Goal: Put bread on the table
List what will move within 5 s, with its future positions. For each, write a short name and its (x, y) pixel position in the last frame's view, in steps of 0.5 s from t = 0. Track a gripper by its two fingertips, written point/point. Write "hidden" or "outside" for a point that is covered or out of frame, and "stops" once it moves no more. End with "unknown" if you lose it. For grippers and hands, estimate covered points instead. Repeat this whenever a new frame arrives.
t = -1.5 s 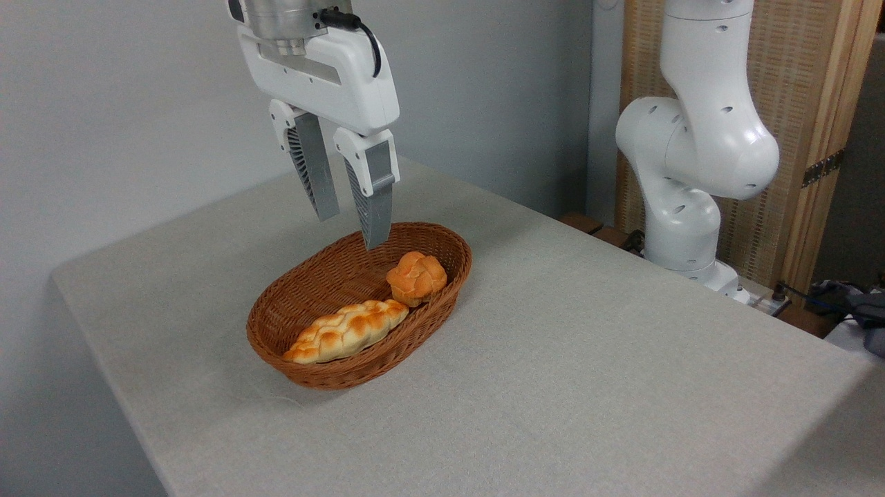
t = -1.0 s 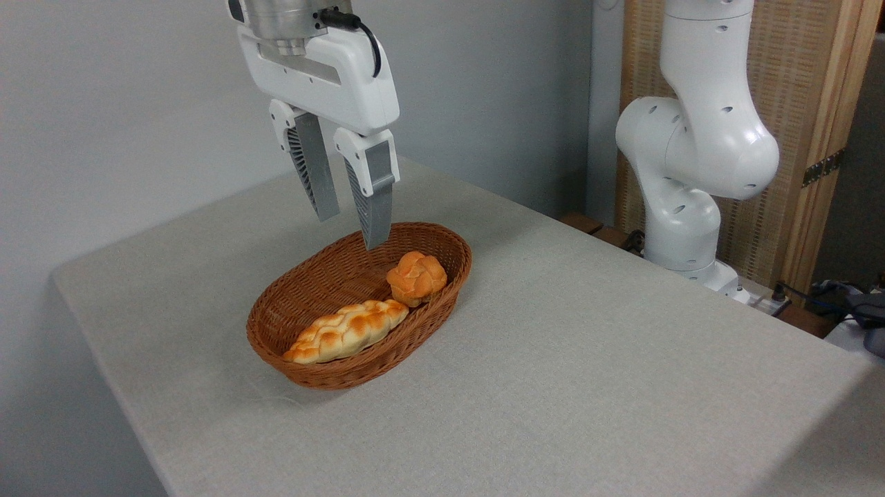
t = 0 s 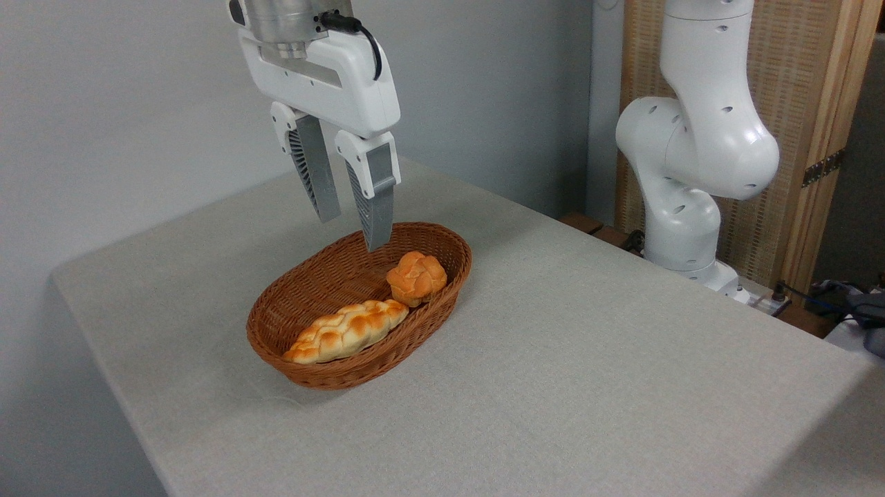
robot gripper: (330, 220)/(376, 248) (346, 224)/(387, 254) (362, 228)/(399, 259) (384, 235)/(413, 266) (404, 243)/(424, 273) (405, 251)/(422, 280) (405, 258)/(420, 287) (406, 262)/(418, 292) (407, 265)/(417, 293) (408, 269)/(415, 289) (409, 273)/(414, 285)

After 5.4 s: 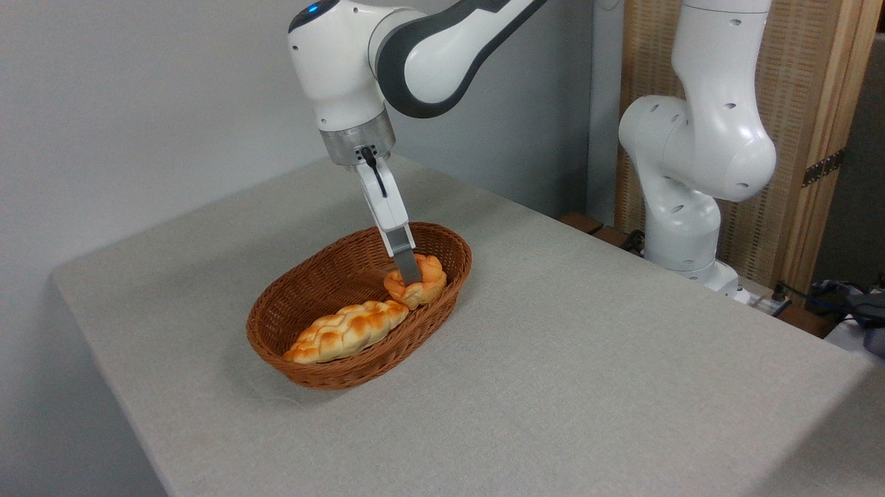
round orange bread roll: (416, 280) (412, 275) (390, 264) (383, 331) (376, 399) (369, 437) stops
robot gripper: (409, 273)/(413, 283) (405, 265)/(411, 275) (380, 253)/(389, 262) (374, 312)/(390, 327) (367, 371)/(392, 391) (352, 398)/(387, 426) (330, 328)/(379, 361) (319, 235)/(374, 266) (315, 226)/(364, 260) (318, 232)/(369, 265) (324, 231)/(375, 264)

